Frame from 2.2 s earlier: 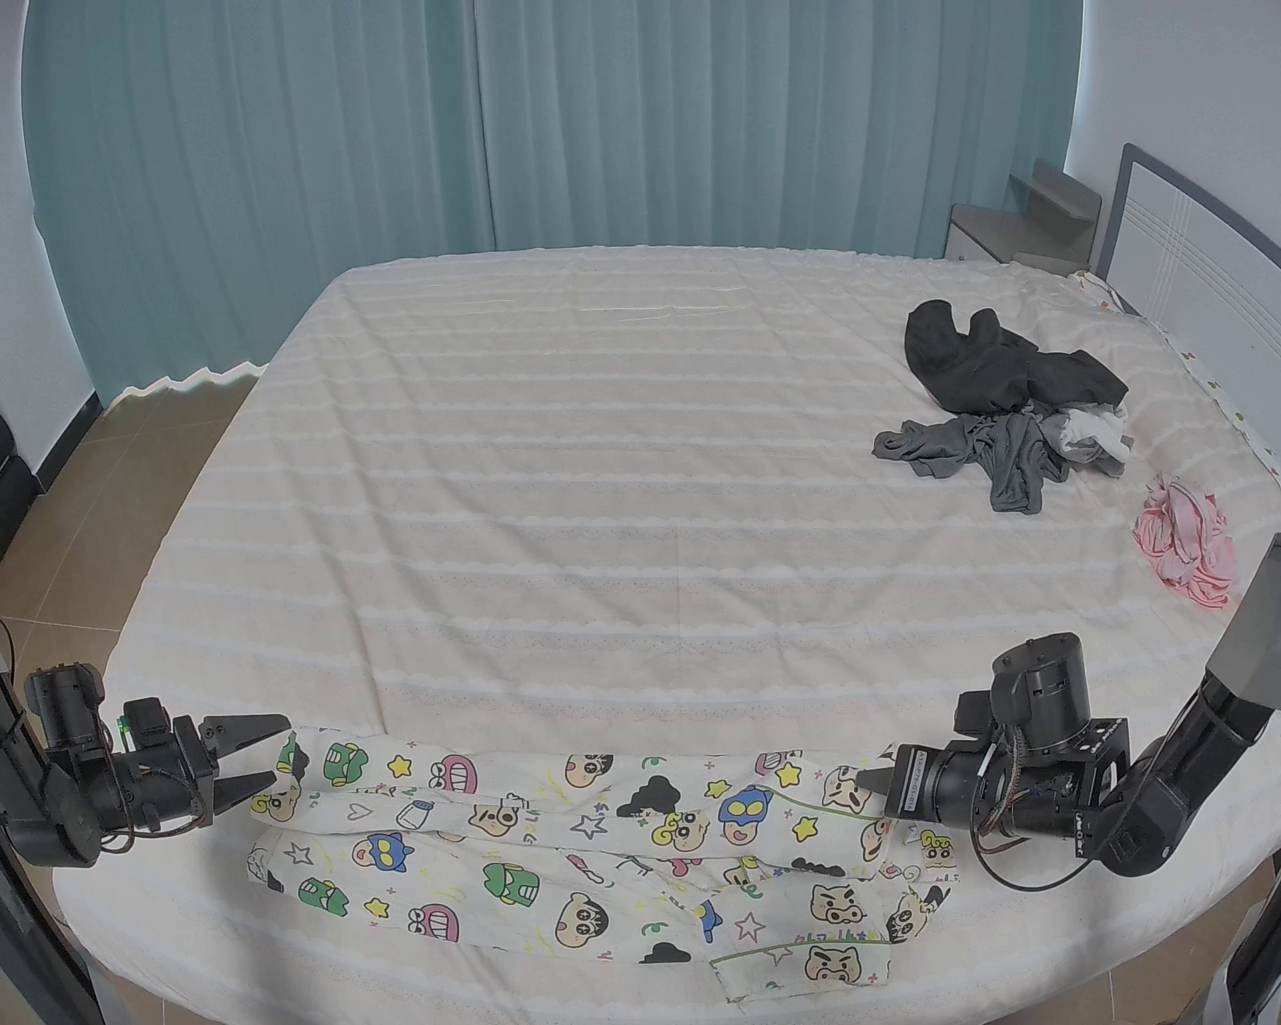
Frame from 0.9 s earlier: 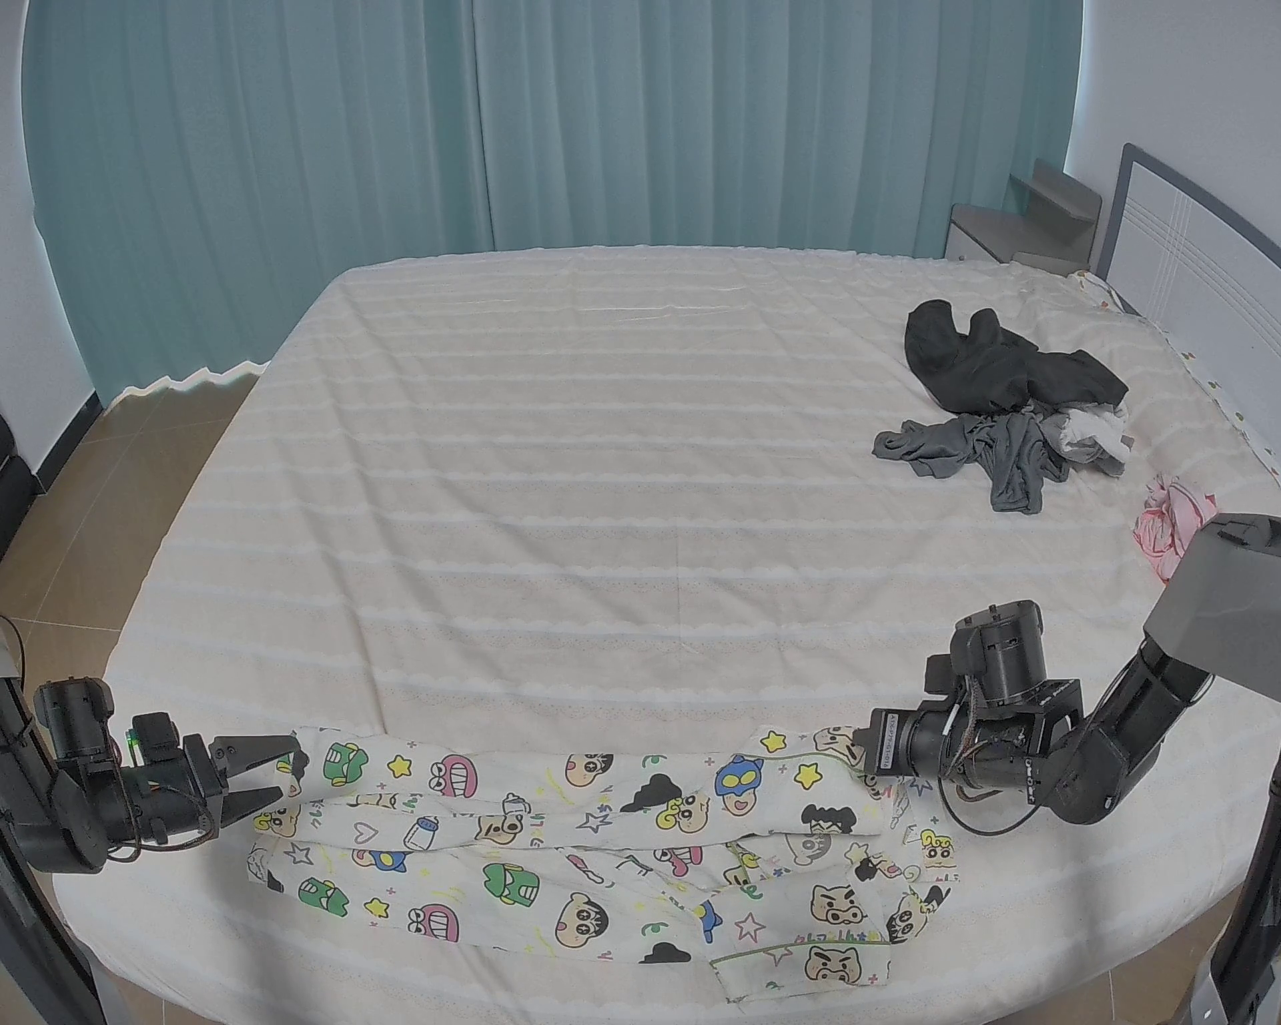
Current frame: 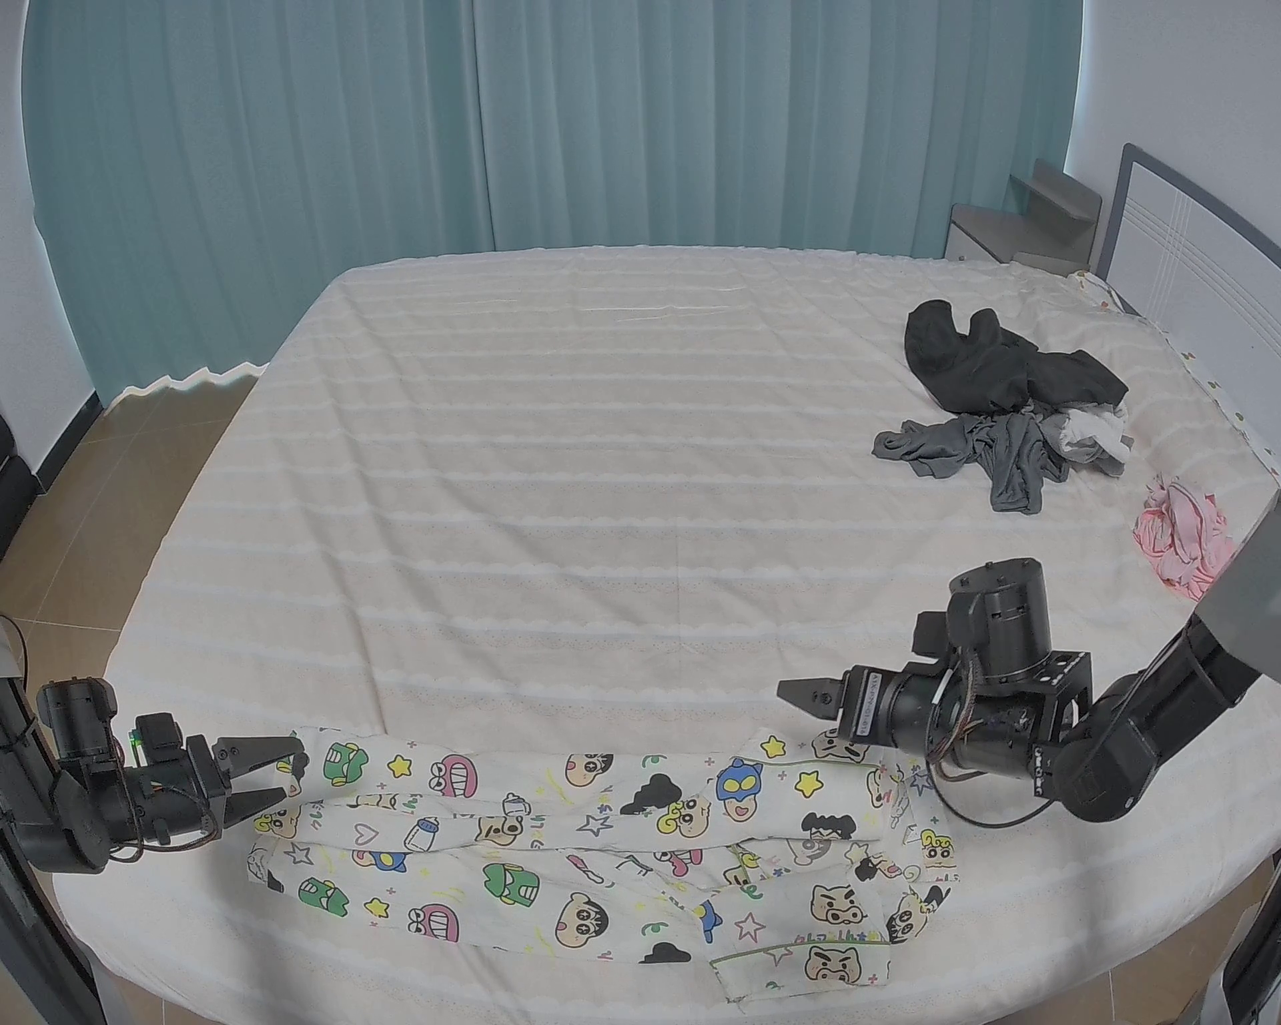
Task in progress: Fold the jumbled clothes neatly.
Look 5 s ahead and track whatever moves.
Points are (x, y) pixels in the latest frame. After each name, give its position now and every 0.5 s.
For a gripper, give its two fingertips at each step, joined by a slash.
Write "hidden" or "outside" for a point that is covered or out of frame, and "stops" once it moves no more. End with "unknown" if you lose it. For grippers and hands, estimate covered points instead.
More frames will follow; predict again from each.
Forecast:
robot's left gripper: (277, 788)/(291, 743) (278, 788)/(292, 743) (274, 786)/(292, 743) (275, 746)/(315, 699) (255, 679)/(316, 654) (262, 703)/(325, 695) (285, 729)/(341, 724) (314, 731)/(317, 731) (304, 696)/(306, 695) (303, 668)/(306, 667) (280, 684)/(336, 658)
robot's right gripper: (782, 676)/(868, 691) (756, 739)/(835, 765) (781, 726)/(857, 759) (924, 669)/(983, 715) (1016, 710)/(1050, 743) (1024, 737)/(1053, 760) (1021, 745)/(1050, 766) (1019, 750)/(1048, 770) (1017, 752)/(1047, 773) (1005, 765)/(1039, 783) (1003, 770)/(1037, 786)

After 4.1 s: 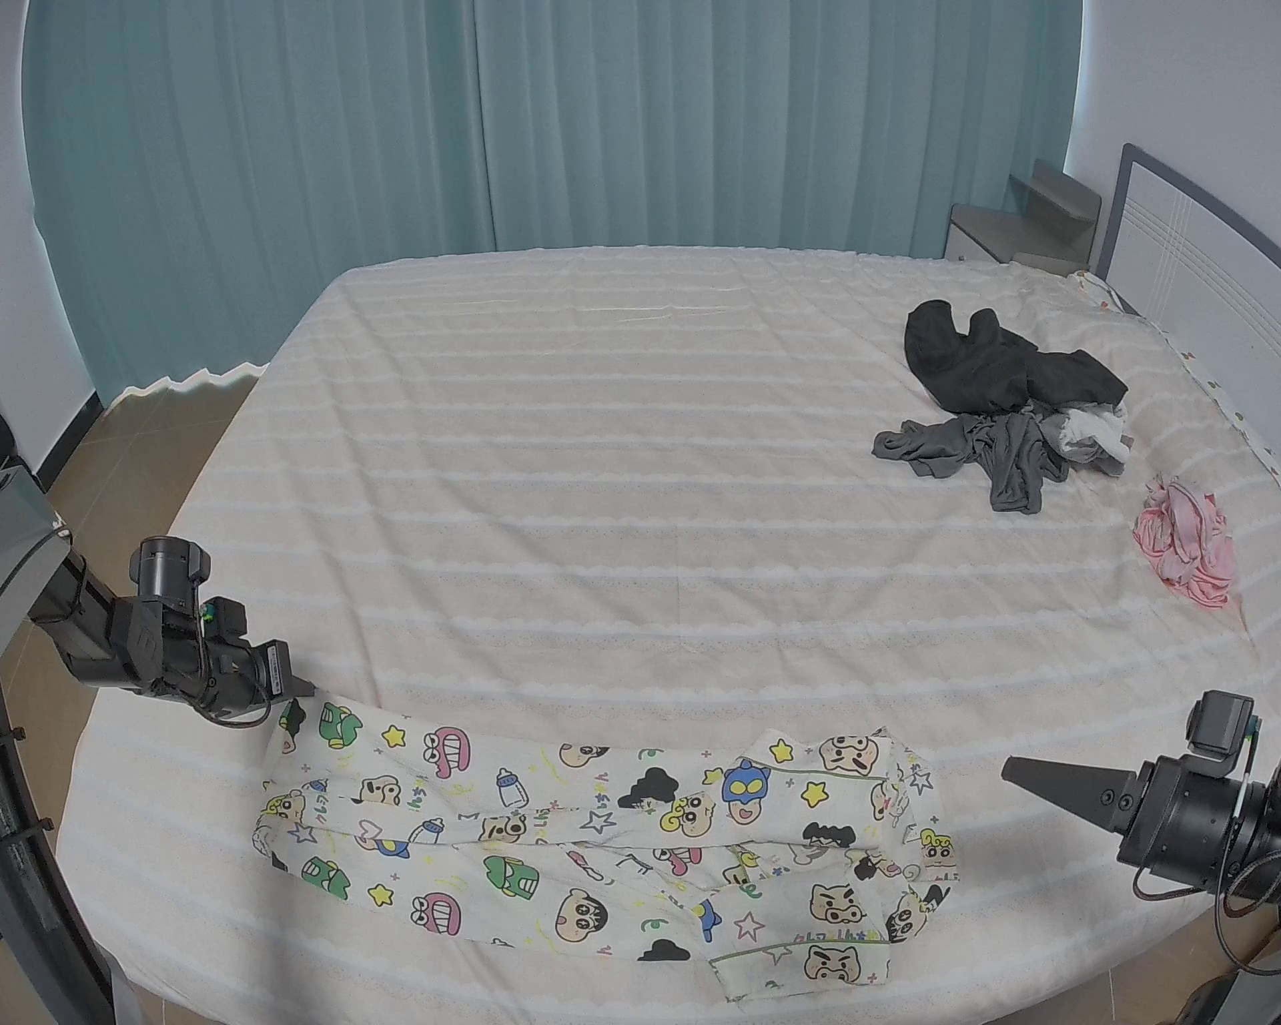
white cartoon-print shirt: (608, 841) (609, 840) (610, 839) (611, 839) (611, 840) (611, 841) (583, 838) (551, 833) (506, 821) (461, 810) (438, 801)
robot's left gripper: (302, 687)/(305, 686) (305, 671)/(308, 669) (281, 688)/(336, 664) (280, 747)/(336, 743) (299, 765)/(357, 765) (332, 789)/(335, 789) (298, 786)/(301, 786) (246, 769)/(249, 769) (141, 728)/(143, 726) (109, 685)/(111, 682) (235, 663)/(238, 661)
robot's right gripper: (1016, 753)/(1046, 773) (1004, 768)/(1038, 785) (1003, 770)/(1037, 786) (1005, 768)/(1038, 784) (1005, 775)/(1040, 784) (1005, 777)/(1041, 786) (1007, 776)/(1042, 786) (1008, 775)/(1043, 785) (1009, 776)/(1043, 785) (1018, 770)/(1049, 779) (1024, 765)/(1052, 775)

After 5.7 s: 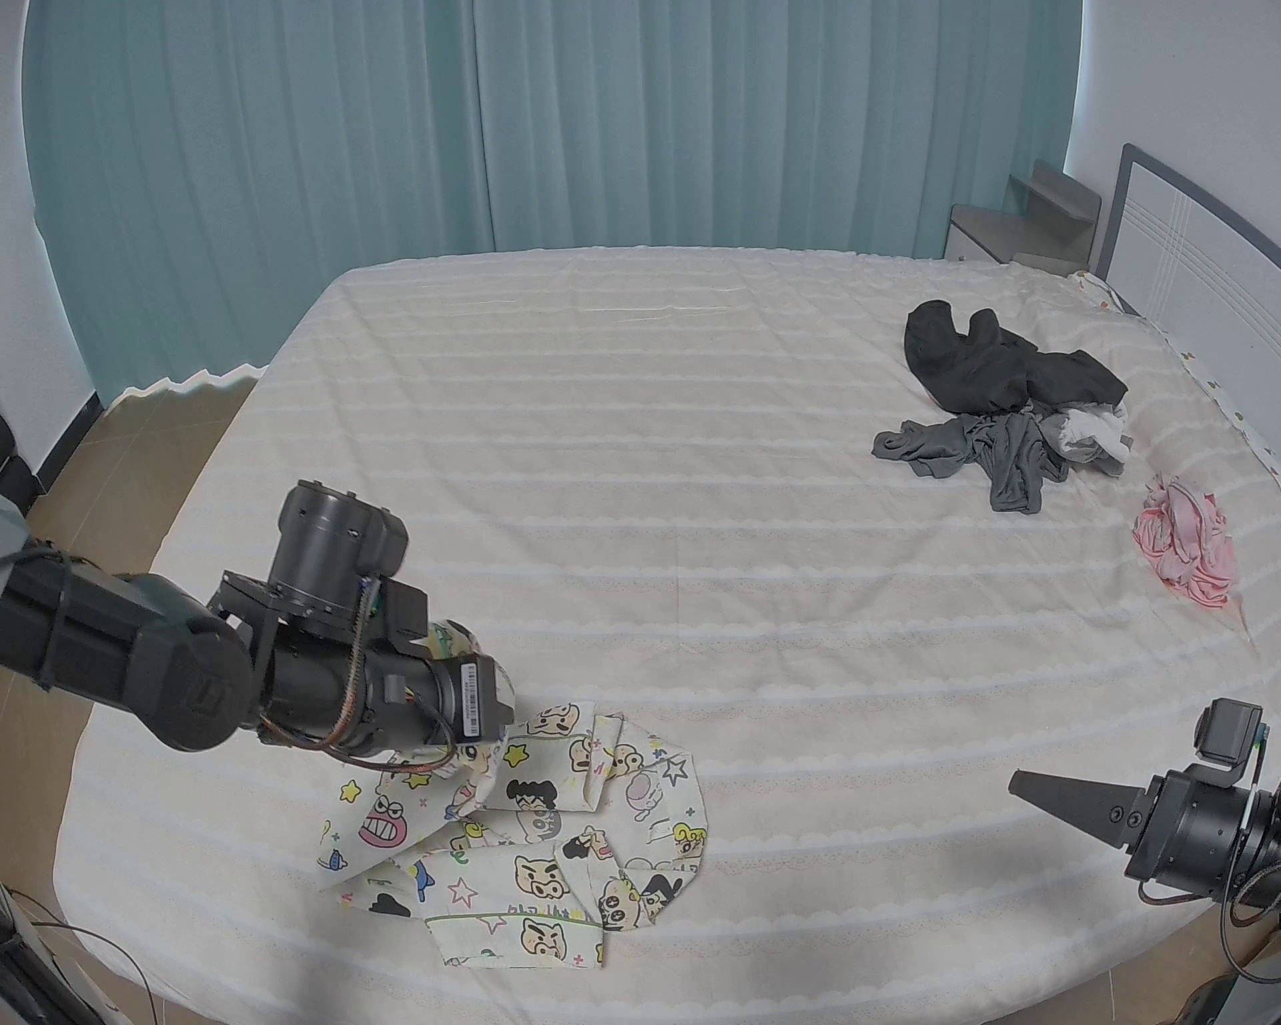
white cartoon-print shirt: (508, 807) (516, 825) (516, 825) (518, 808) (518, 792) (546, 789) (590, 796) (627, 803) stops
robot's left gripper: (498, 712)/(504, 711) (513, 741)/(617, 721) (463, 749)/(563, 720) (385, 777)/(458, 742) (379, 773)/(440, 724) (364, 762)/(414, 705) (362, 764)/(412, 707) (368, 773)/(419, 716) (367, 771)/(418, 713) (363, 765)/(413, 707) (364, 761)/(410, 697)
robot's right gripper: (1024, 767)/(1052, 777) (1020, 771)/(1050, 780) (1017, 778)/(1047, 785) (973, 811)/(1010, 812) (764, 790)/(841, 796) (631, 786)/(727, 800) (623, 825)/(721, 834) (633, 851)/(730, 857) (618, 833)/(712, 840) (613, 827)/(706, 835) (661, 827)/(680, 829)

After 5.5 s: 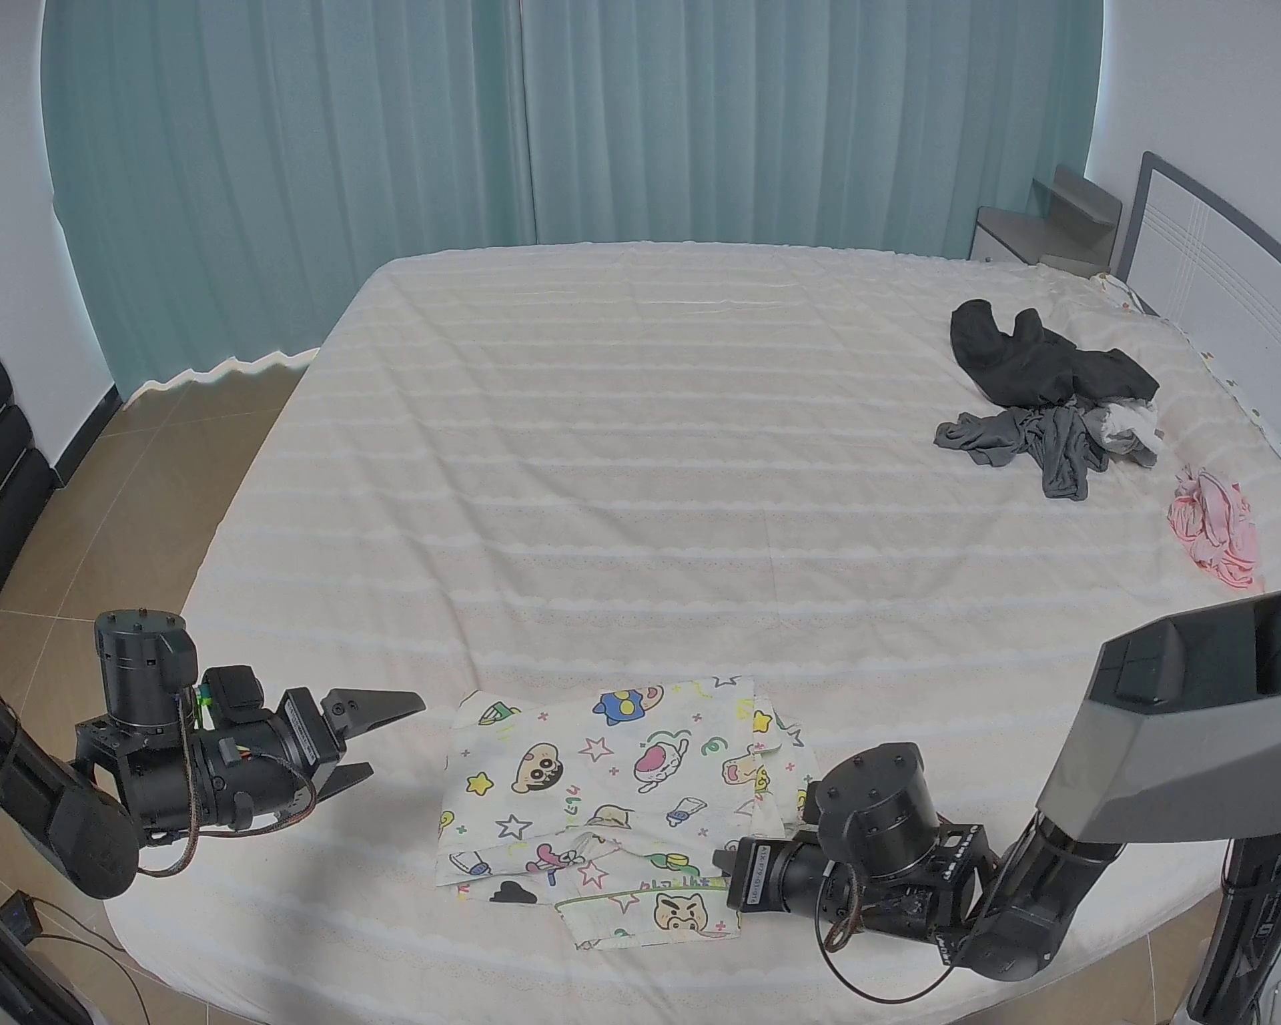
robot's left gripper: (365, 764)/(412, 700) (365, 763)/(411, 699) (368, 769)/(415, 705) (382, 795)/(417, 730) (379, 799)/(413, 734) (379, 800)/(413, 735) (379, 799)/(412, 734) (379, 799)/(414, 735) (368, 772)/(418, 731) (424, 780)/(482, 752) (453, 784)/(515, 757)
robot's right gripper: (713, 844)/(717, 844) (759, 856)/(763, 856) (753, 837)/(792, 837) (705, 748)/(790, 762) (676, 757)/(760, 771) (683, 769)/(732, 776) (735, 786)/(739, 787) (753, 787)/(756, 787) (730, 780)/(814, 788) (753, 777)/(836, 785) (724, 789)/(808, 794)

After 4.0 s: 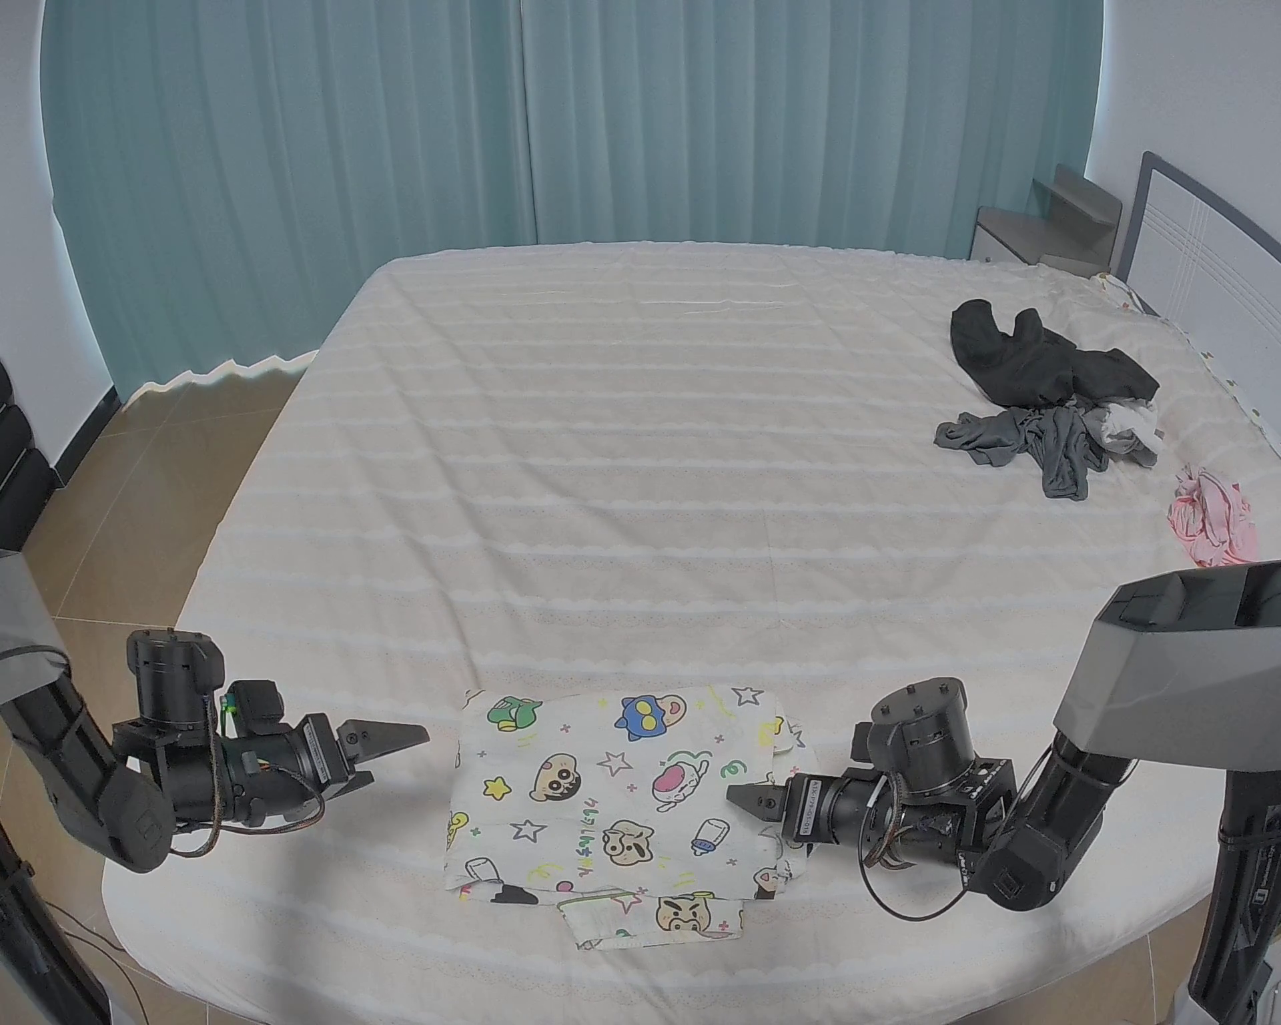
white cartoon-print shirt: (634, 807) (634, 807) (634, 807) (634, 807) (633, 809) (631, 809) (634, 807) (644, 803) (670, 797) (699, 795) (699, 813)
robot's left gripper: (368, 772)/(418, 731) (424, 780)/(482, 752) (453, 784)/(515, 757) (491, 793)/(558, 769) (496, 794)/(563, 768) (523, 784)/(528, 782) (516, 779)/(521, 777) (521, 769)/(527, 767) (556, 769)/(562, 766) (593, 766)/(599, 764) (590, 784)/(596, 782)
robot's right gripper: (730, 780)/(814, 788) (753, 777)/(836, 785) (724, 789)/(808, 794) (657, 792)/(734, 794) (691, 795)/(698, 795) (689, 787)/(695, 787) (706, 776)/(712, 776) (727, 764)/(733, 765) (744, 756)/(751, 756) (776, 752)/(783, 753) (777, 766)/(784, 767)

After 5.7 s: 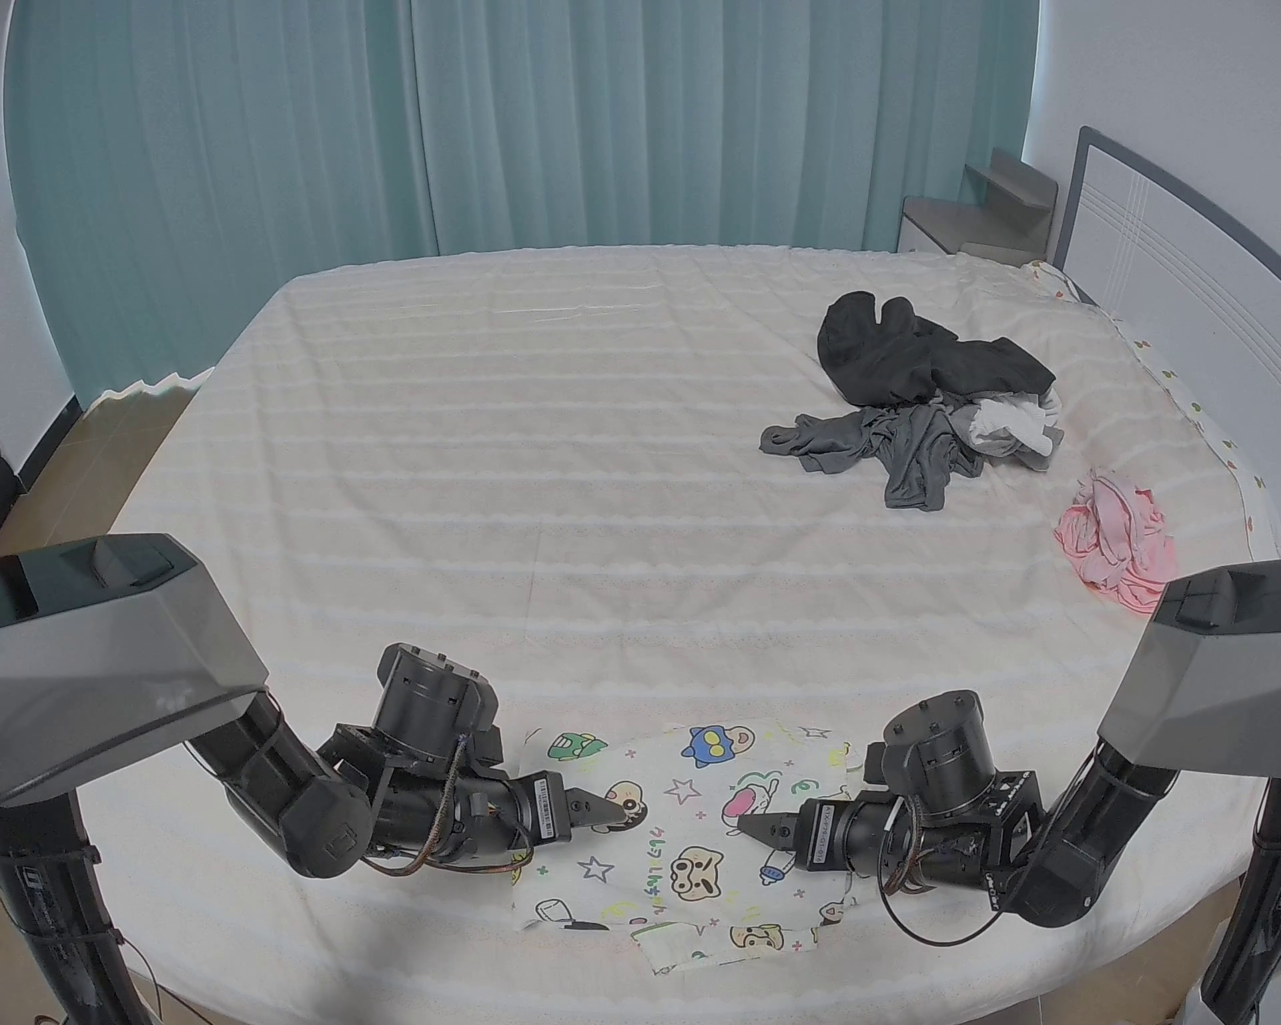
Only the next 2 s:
robot's left gripper: (544, 827)/(616, 808) (488, 874)/(578, 864) (420, 827)/(506, 801) (220, 729)/(298, 685) (16, 777)/(74, 753)
robot's right gripper: (741, 809)/(823, 814) (784, 853)/(872, 856) (879, 780)/(962, 798) (1113, 695)/(1183, 715) (1257, 746)/outside

